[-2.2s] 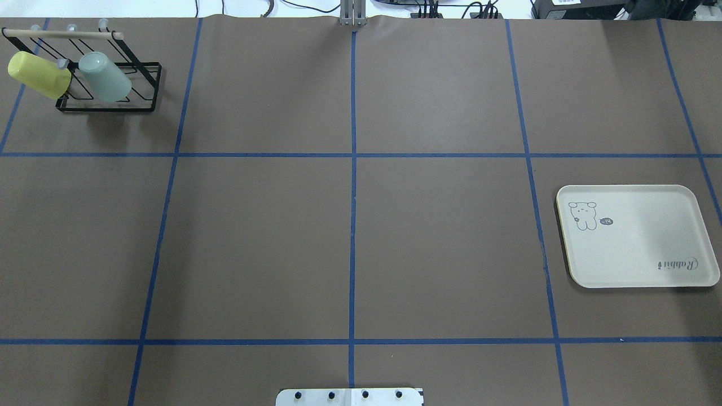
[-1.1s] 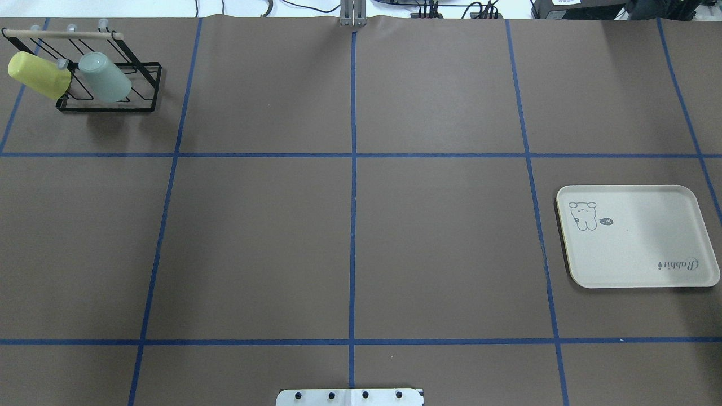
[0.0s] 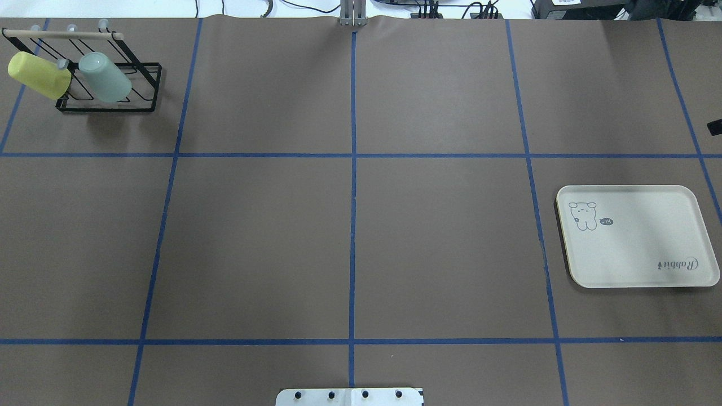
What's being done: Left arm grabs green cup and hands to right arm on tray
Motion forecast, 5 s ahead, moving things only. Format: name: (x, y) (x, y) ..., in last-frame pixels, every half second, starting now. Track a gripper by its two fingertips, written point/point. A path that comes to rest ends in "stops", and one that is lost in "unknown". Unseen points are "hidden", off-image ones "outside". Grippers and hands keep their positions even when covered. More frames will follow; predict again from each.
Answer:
pale green cup: (105, 78) (105, 78) (105, 78) (105, 78) (105, 78) (105, 78) (105, 78) (105, 72) (104, 65) (92, 51) (86, 40)
robot's left gripper: outside outside/(30, 45) (39, 37)/(84, 51) (70, 48)/(112, 60) (76, 53)/(117, 66) (75, 57)/(116, 69) (75, 60)/(115, 72) (82, 65)/(110, 73) (85, 53)/(113, 62) (56, 24)/(88, 33) (48, 17)/(83, 24)
robot's right gripper: (692, 129)/outside (620, 126)/(657, 112) (576, 125)/(613, 113) (567, 122)/(604, 110) (562, 120)/(600, 108) (561, 119)/(600, 108) (562, 120)/(600, 109) (562, 120)/(600, 109) (562, 120)/(600, 109) (562, 120)/(600, 109) (543, 124)/(581, 113)

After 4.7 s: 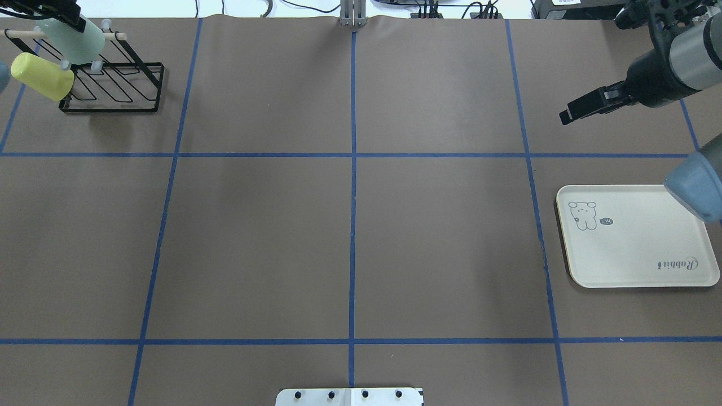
pale green cup: (74, 38) (105, 45) (162, 60) (184, 72) (203, 85) (212, 103) (234, 101) (257, 106) (275, 117) (280, 125) (282, 122)
robot's left gripper: (42, 16)/(76, 25) (82, 29)/(115, 32) (138, 48)/(170, 43) (168, 64)/(194, 49) (179, 83)/(197, 60) (193, 108)/(205, 82) (236, 100)/(240, 60) (253, 111)/(259, 72) (264, 126)/(271, 90) stops
robot's right gripper: (560, 120)/(598, 110) (503, 125)/(543, 116) (438, 104)/(473, 107) (418, 89)/(442, 99) (397, 94)/(407, 110) (404, 114)/(386, 131) (383, 122)/(363, 140) (368, 117)/(349, 136) (341, 103)/(330, 127) (310, 89)/(309, 116) (297, 86)/(299, 109)

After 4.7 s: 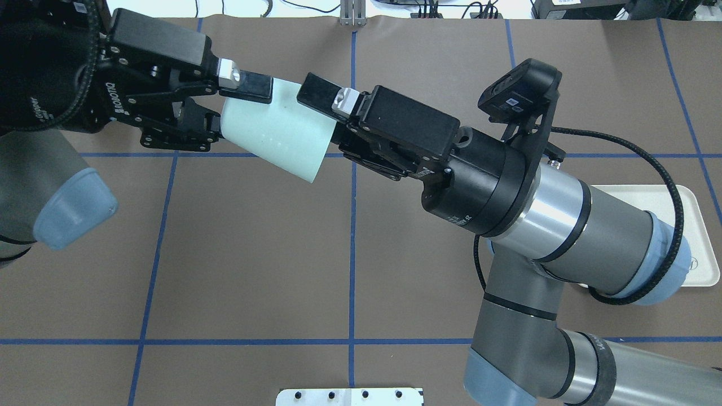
pale green cup: (280, 125) (284, 118) (289, 112) (296, 110) (326, 108) (385, 111) (445, 115) (506, 118) (544, 136) (582, 154) (619, 172)
robot's left gripper: (265, 130)/(274, 93) (265, 130)/(274, 93) (267, 137)/(277, 90) (269, 138)/(282, 95) (269, 137)/(282, 95) (270, 134)/(285, 93) (252, 136)/(272, 106) (210, 129)/(242, 114) (107, 107)/(145, 109) outside/(11, 137) outside
robot's right gripper: (302, 86)/(303, 113) (293, 89)/(295, 104) (293, 95)/(293, 98) (306, 96)/(306, 98) (328, 95)/(328, 97) (353, 75)/(354, 77) (408, 88)/(410, 89) (481, 112)/(483, 113) (536, 141)/(539, 141) (570, 166)/(573, 166) (600, 177)/(603, 177)

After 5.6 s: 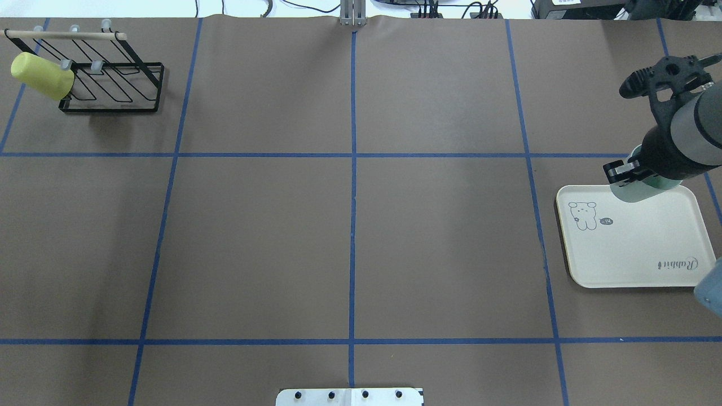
pale green cup: (646, 176) (654, 193) (648, 207) (637, 212) (632, 215) stops
robot's right gripper: (629, 189)/(631, 188) (632, 200)/(634, 199) (624, 212)/(626, 212) (608, 217)/(625, 212) (623, 189)/(665, 176) (704, 179)/outside outside outside outside outside outside

